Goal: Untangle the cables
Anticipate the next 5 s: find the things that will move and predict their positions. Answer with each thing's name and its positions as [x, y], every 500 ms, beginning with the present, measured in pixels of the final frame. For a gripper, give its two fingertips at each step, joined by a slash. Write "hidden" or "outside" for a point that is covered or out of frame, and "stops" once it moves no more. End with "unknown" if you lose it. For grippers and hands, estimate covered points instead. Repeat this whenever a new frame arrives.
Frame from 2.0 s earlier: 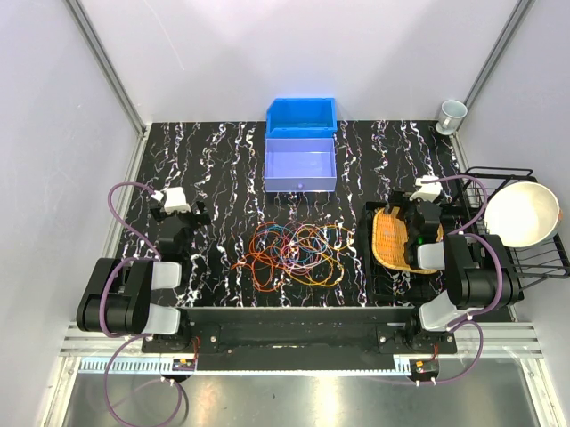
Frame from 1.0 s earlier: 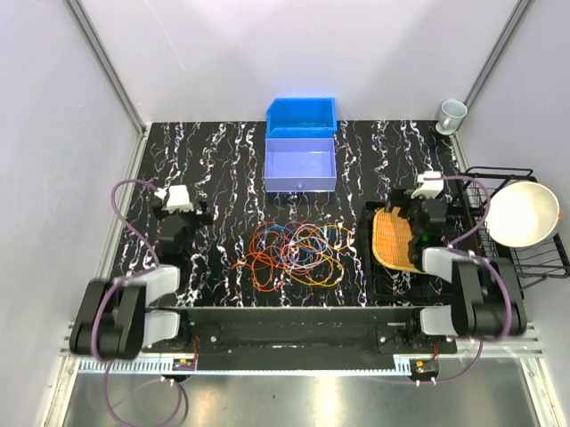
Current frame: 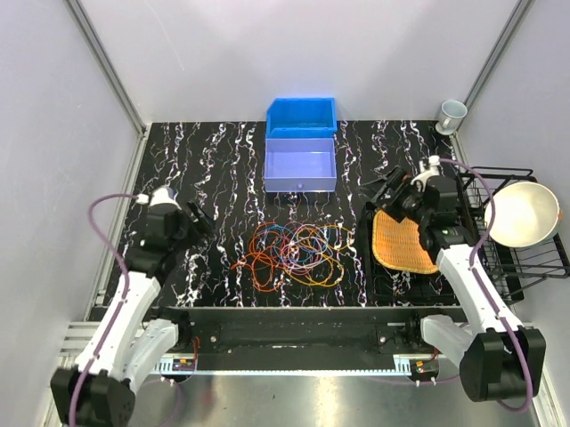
thin dark brown cable: [263, 246] [263, 246] [253, 194] [256, 165] [282, 174] [282, 173] [287, 171] stops
orange cable: [264, 255] [264, 255] [260, 243] [257, 237] stops
blue cable: [286, 242] [286, 242] [288, 232] stops
robot's left gripper: [193, 234]/[214, 223] [225, 250]/[235, 247] [236, 179]/[236, 179] [241, 113]/[241, 113] [272, 151]/[272, 151] [284, 157]/[284, 157] [289, 154]/[289, 154] [289, 150]/[289, 150] [288, 155]/[288, 155] [289, 156]/[289, 156] [288, 150]/[288, 150]
robot's right gripper: [359, 189]/[375, 201] [338, 210]/[356, 220] [332, 194]/[350, 203] [325, 161]/[339, 161] [320, 163]/[329, 155] [304, 163]/[305, 155] [292, 169]/[288, 163] [286, 177]/[281, 171] [294, 178]/[294, 168] [287, 170]/[285, 163] [294, 167]/[284, 165]

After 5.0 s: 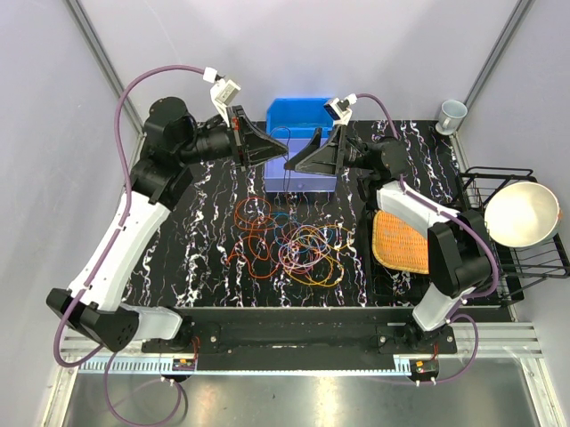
thin dark brown cable: [286, 168] [292, 166] [295, 166] [292, 149] [298, 118] [307, 95] [308, 97] [314, 99] [329, 104] [373, 102] [447, 90]
orange cable: [256, 235] [256, 235] [256, 235] [256, 235] [258, 236] [262, 237] [265, 237] [264, 234] [236, 219] [195, 209] [184, 222]
robot's left gripper: [288, 148]/[288, 148] [294, 141]/[294, 141] [292, 135]/[292, 135] [252, 148]/[276, 156] [220, 199]/[248, 201] [224, 223]/[250, 222] [255, 220]/[277, 220] [278, 215]/[278, 215] [185, 167]/[185, 167] [143, 204]/[143, 204] [130, 210]/[130, 210]
robot's right gripper: [294, 167]/[285, 165] [294, 168]/[285, 167] [289, 169]/[289, 169] [285, 145]/[285, 145] [307, 79]/[307, 79] [323, 40]/[323, 40] [321, 54]/[321, 54] [325, 60]/[325, 60] [373, 55]/[373, 55] [400, 65]/[400, 65] [476, 68]/[476, 68]

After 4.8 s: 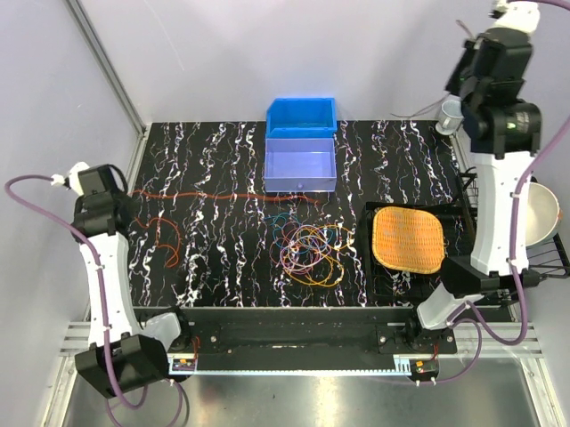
thin dark brown cable: [441, 89] [459, 93] [390, 87] [356, 69] [318, 57] [297, 84] [293, 104] [297, 85] [307, 137] [302, 153] [301, 163]
orange cable: [196, 213] [158, 240] [190, 251] [205, 257] stops
robot's left gripper: [129, 210]/[129, 210] [136, 210]/[136, 210] [196, 230]/[196, 230] [206, 238]/[206, 238] stops
robot's right gripper: [463, 69]/[463, 69] [471, 65]/[471, 65] [428, 37]/[428, 37] [373, 19]/[373, 19] outside [321, 50]/[321, 50] [313, 69]/[313, 69] [319, 40]/[319, 40] [312, 105]/[312, 105] [300, 124]/[300, 124] [311, 156]/[311, 156]

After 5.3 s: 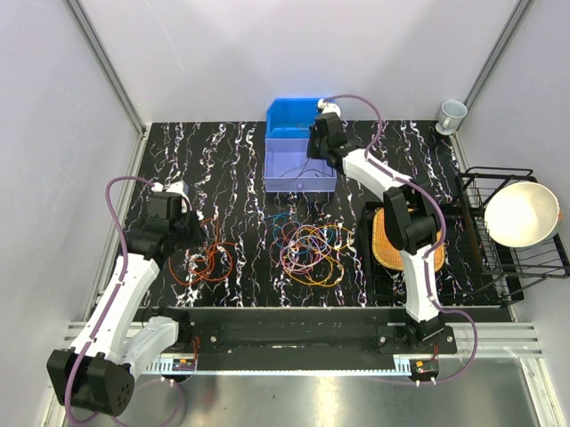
orange cable: [206, 257] [206, 257] [206, 257] [206, 256] [206, 255] [210, 247] [259, 233] [260, 236] [261, 237] [264, 220] [271, 181]
robot's left gripper: [205, 236]/[205, 236] [205, 236]/[205, 236] [206, 236]/[206, 236] [205, 235]/[205, 235] [204, 234]/[204, 234] [217, 215]/[217, 215] [250, 207]/[250, 207] [253, 207]/[253, 207] [256, 210]/[256, 210] [237, 212]/[258, 216] [222, 216]/[246, 220]
robot's right gripper: [311, 150]/[311, 150] [316, 128]/[316, 128] [319, 167]/[319, 167] [313, 158]/[327, 162] [312, 157]/[328, 162] [298, 189]/[312, 190] [284, 188]/[293, 185] [272, 199]/[280, 195] [268, 201]/[268, 201] [268, 164]/[268, 164] [273, 120]/[273, 120]

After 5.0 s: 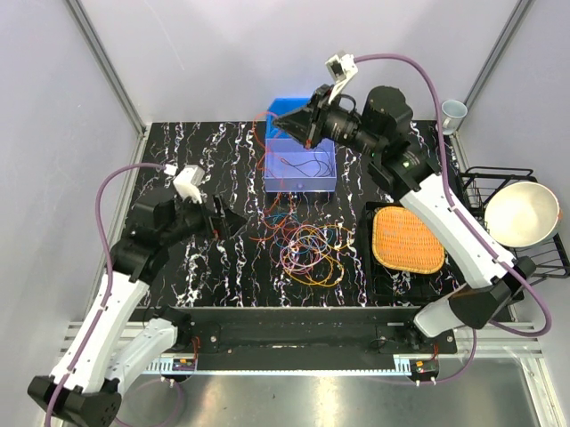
orange cable: [271, 180] [273, 132] [288, 110] [298, 131] [297, 147] [297, 153] [297, 159] [296, 151] [296, 153] [295, 159] [295, 161]
robot's left gripper: [222, 216]/[246, 220] [209, 235]/[236, 237] stops
robot's right gripper: [273, 120]/[273, 120] [277, 60]/[277, 60] [302, 41]/[302, 41] [300, 102]/[300, 102] [302, 131]/[302, 131] [301, 143]/[301, 143] [299, 160]/[299, 160] [302, 130]/[302, 130] [307, 134]/[307, 134] [297, 150]/[298, 150] [310, 134]/[325, 138]

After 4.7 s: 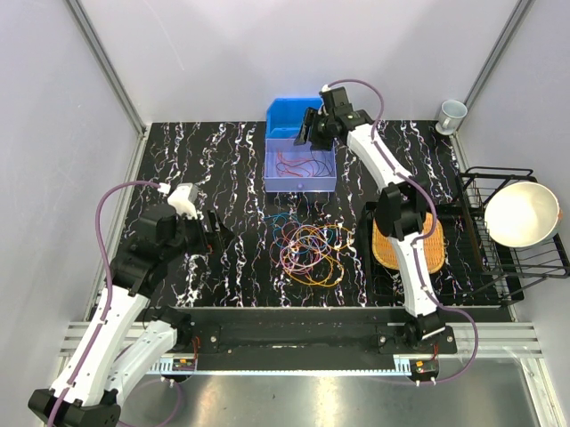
blue cable: [287, 231] [287, 231] [287, 231] [287, 231] [286, 225] [287, 205] [283, 208] stops
robot's left gripper: [206, 234]/[233, 234] [214, 238]/[239, 236] [250, 241]/[269, 239] [267, 241]/[281, 239] [278, 241]/[278, 241] [277, 174]/[277, 174] [274, 184]/[274, 184] [275, 186]/[275, 186] [275, 185]/[275, 185] [275, 185]/[275, 185] [222, 204]/[253, 198]
robot's right gripper: [297, 144]/[311, 148] [325, 149]/[341, 154] [333, 195]/[349, 200] [332, 198]/[347, 203] [332, 201]/[347, 206] [317, 195]/[329, 196] [304, 203]/[315, 198] [290, 214]/[303, 208] [282, 229]/[294, 221] [285, 231]/[286, 230] [279, 188]/[279, 188]

